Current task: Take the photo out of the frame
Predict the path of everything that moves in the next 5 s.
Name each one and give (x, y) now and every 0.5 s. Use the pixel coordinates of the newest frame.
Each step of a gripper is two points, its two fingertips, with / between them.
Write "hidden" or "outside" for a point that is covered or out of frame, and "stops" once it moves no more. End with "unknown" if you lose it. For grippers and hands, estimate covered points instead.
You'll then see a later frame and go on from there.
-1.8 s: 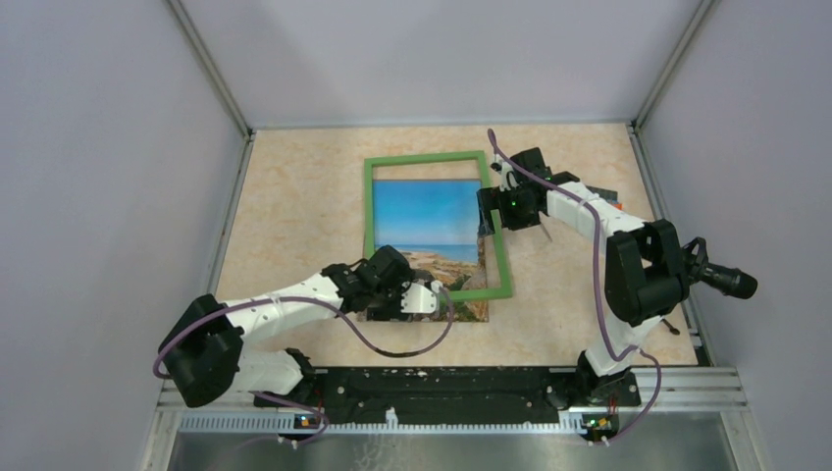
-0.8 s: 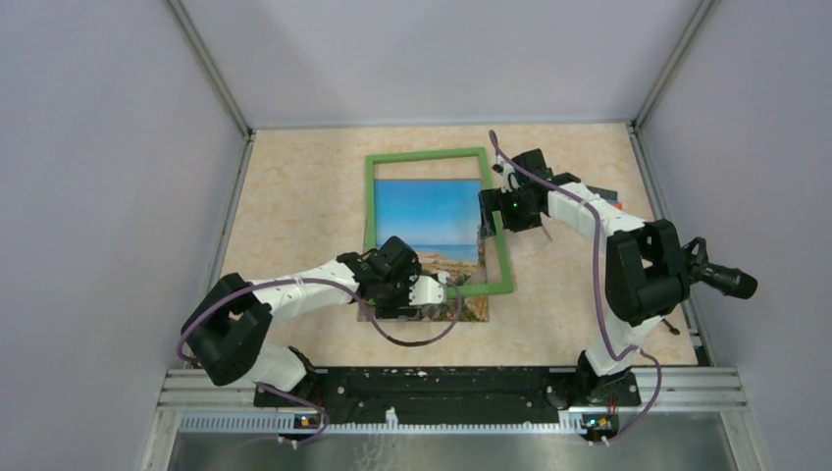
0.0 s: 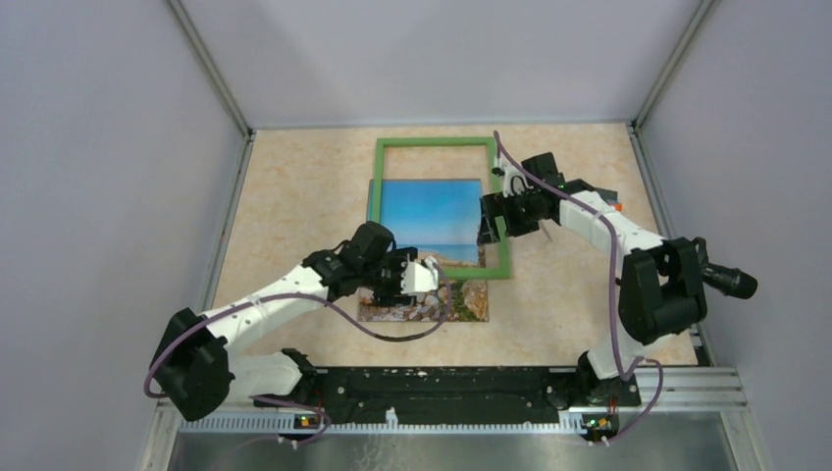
robot's left gripper: (407, 270)/(407, 299) (430, 309)/(427, 337) (420, 311)/(418, 332) (418, 307)/(417, 323) (415, 314)/(414, 319) (414, 312)/(414, 313) (414, 306)/(414, 307) (409, 301)/(406, 328) (411, 298)/(409, 319) (407, 302)/(406, 310) (408, 299)/(407, 305)
robot's right gripper: (480, 241)/(506, 234) (475, 258)/(488, 250) (462, 292)/(464, 290) (460, 299)/(460, 299) stops

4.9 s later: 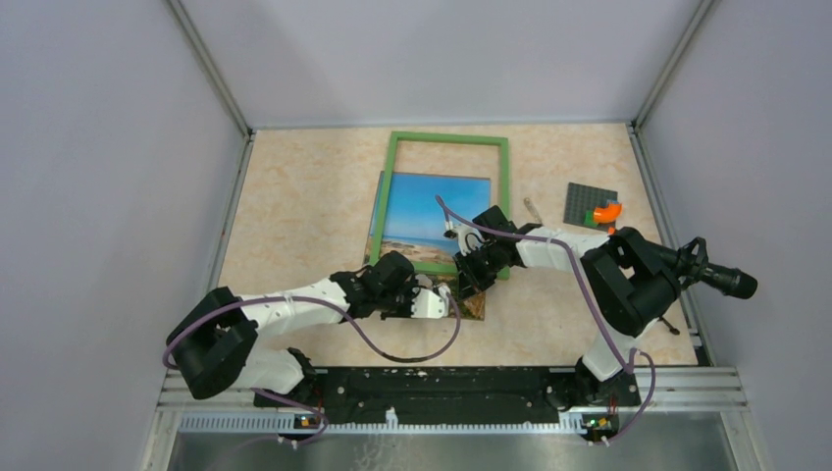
robot's left gripper: (408, 300)/(407, 306) (408, 298)/(407, 305) (403, 302)/(402, 309) (397, 304)/(397, 304) (399, 305)/(399, 305) (383, 287)/(381, 306) (371, 279)/(367, 306) (373, 279)/(370, 300) (375, 282)/(373, 293) (374, 277)/(374, 284) (377, 275)/(376, 282)
robot's right gripper: (459, 298)/(459, 298) (459, 298)/(459, 297) (459, 298)/(460, 297) (458, 297)/(459, 296) (458, 290)/(469, 270) (464, 299)/(475, 273) stops

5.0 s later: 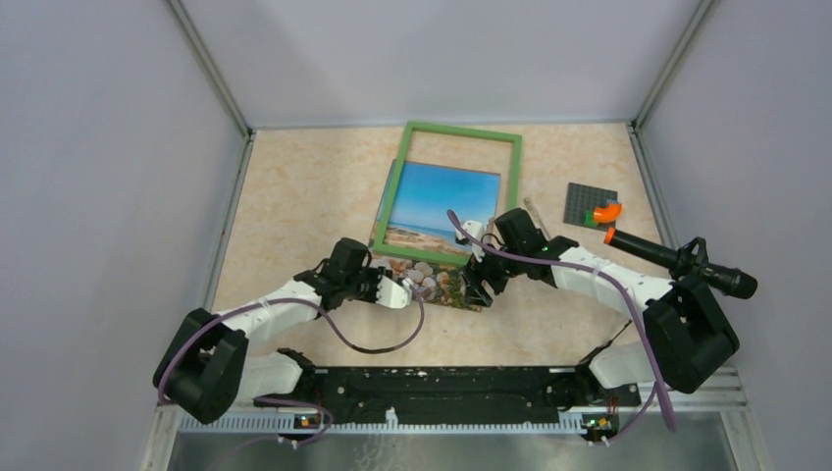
beach photo: (433, 232) (433, 232) (433, 232) (431, 236) (427, 242) (424, 248) (435, 180) (470, 108) (450, 162) (448, 185) (446, 193)
robot's left gripper: (377, 275)/(376, 284) (383, 276)/(382, 280) (386, 278)/(386, 280) (384, 283)/(384, 283) (377, 268)/(377, 268) (366, 203)/(366, 203) (390, 112)/(390, 112) (420, 71)/(420, 71) (423, 187)/(423, 187) (414, 234)/(414, 234) (398, 228)/(395, 261)
robot's right gripper: (464, 300)/(474, 279) (464, 300)/(476, 278) (463, 287)/(475, 265) (464, 269)/(484, 241) (487, 226)/(517, 206) (495, 213)/(528, 203) (506, 193)/(540, 190) (521, 187)/(555, 187) (522, 189)/(555, 190) (512, 210)/(541, 212) (508, 215)/(536, 217)

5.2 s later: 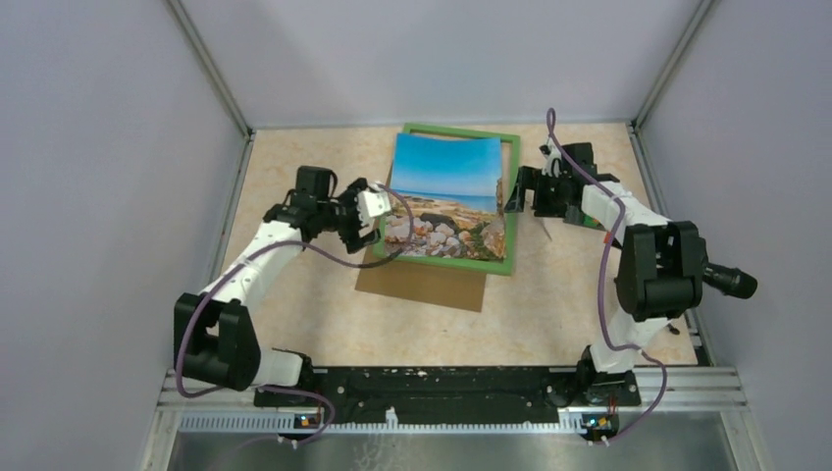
green picture frame: (452, 196) (451, 196) (449, 196) (442, 203) (437, 210) (435, 223) stops
beach photo: (446, 196) (445, 196) (443, 196) (436, 204) (431, 213) (429, 225) (429, 229) (429, 230) (429, 230) (433, 228) (435, 228)
robot's left gripper: (370, 208)/(378, 240) (337, 254)/(343, 285) (355, 258)/(355, 288) (365, 269)/(365, 294) (341, 236)/(349, 261) (377, 242)/(382, 273) (360, 195)/(379, 210) (369, 191)/(388, 193) (372, 190)/(384, 190) (382, 183)/(382, 183) (381, 178)/(382, 178)
robot's right gripper: (507, 209)/(535, 214) (503, 175)/(527, 180) (499, 184)/(512, 186) (493, 192)/(500, 192) (492, 196)/(498, 196) (485, 212)/(498, 212) (476, 210)/(503, 210) (474, 203)/(501, 203) stops

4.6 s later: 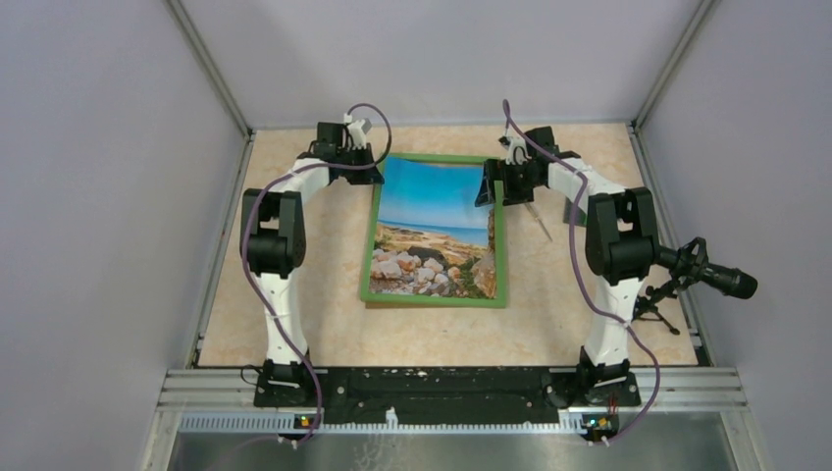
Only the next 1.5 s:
robot's left gripper: (383, 180)/(383, 180) (375, 178)/(387, 177) (335, 151)/(361, 151) (303, 170)/(331, 172)
robot's right gripper: (476, 205)/(502, 204) (477, 200)/(502, 199) (484, 177)/(511, 171) (508, 187)/(539, 178)

